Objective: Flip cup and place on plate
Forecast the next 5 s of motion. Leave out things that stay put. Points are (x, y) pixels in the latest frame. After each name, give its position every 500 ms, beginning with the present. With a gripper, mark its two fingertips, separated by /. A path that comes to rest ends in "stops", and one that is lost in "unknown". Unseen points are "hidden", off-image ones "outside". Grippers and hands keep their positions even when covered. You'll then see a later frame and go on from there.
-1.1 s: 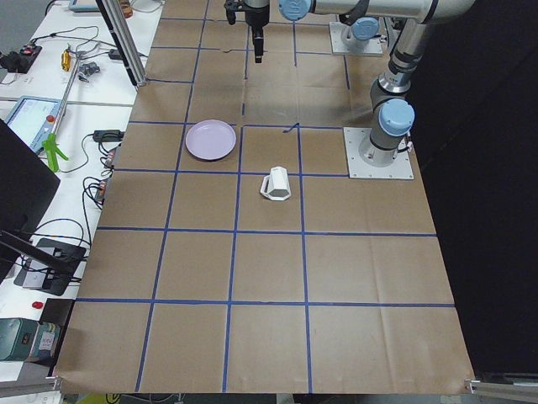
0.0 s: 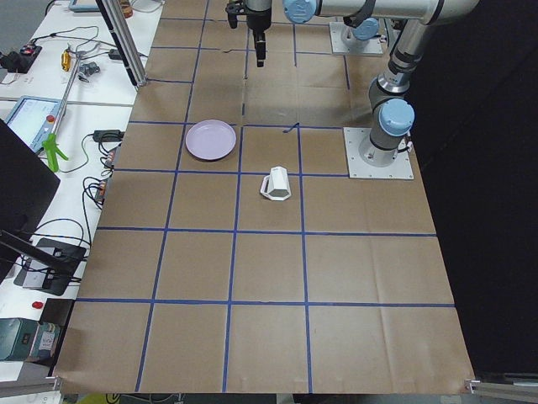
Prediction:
white faceted cup: (277, 183) (277, 183) (277, 183) (277, 183) (277, 183) (277, 183) (277, 183) (276, 183) (274, 182) (272, 175) (270, 164)
black robot gripper: (261, 66)/(261, 59) (255, 92)/(255, 85) (266, 138)/(265, 129) (275, 168)/(275, 158) (282, 192)/(283, 182) (282, 191)/(283, 180) (281, 191)/(283, 179) (280, 189)/(281, 177) (278, 186)/(278, 178) (277, 179)/(277, 174) (273, 169)/(273, 164)

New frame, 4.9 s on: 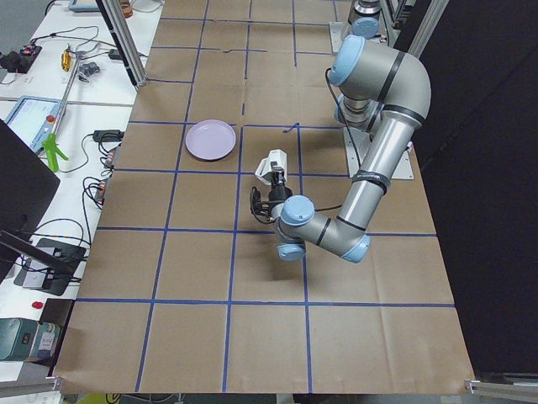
white faceted cup: (272, 167) (256, 149) (240, 131) (221, 114) (212, 119) (205, 123) (208, 126) (212, 130) stops
black robot gripper: (277, 172)/(277, 167) (258, 154)/(258, 150) (240, 137)/(240, 133) (220, 111)/(220, 108) (212, 113)/(212, 110) (205, 116)/(205, 112) (207, 121)/(207, 116) (208, 126)/(209, 120) (226, 107)/(226, 100) (243, 87)/(244, 80) (261, 67)/(261, 59)

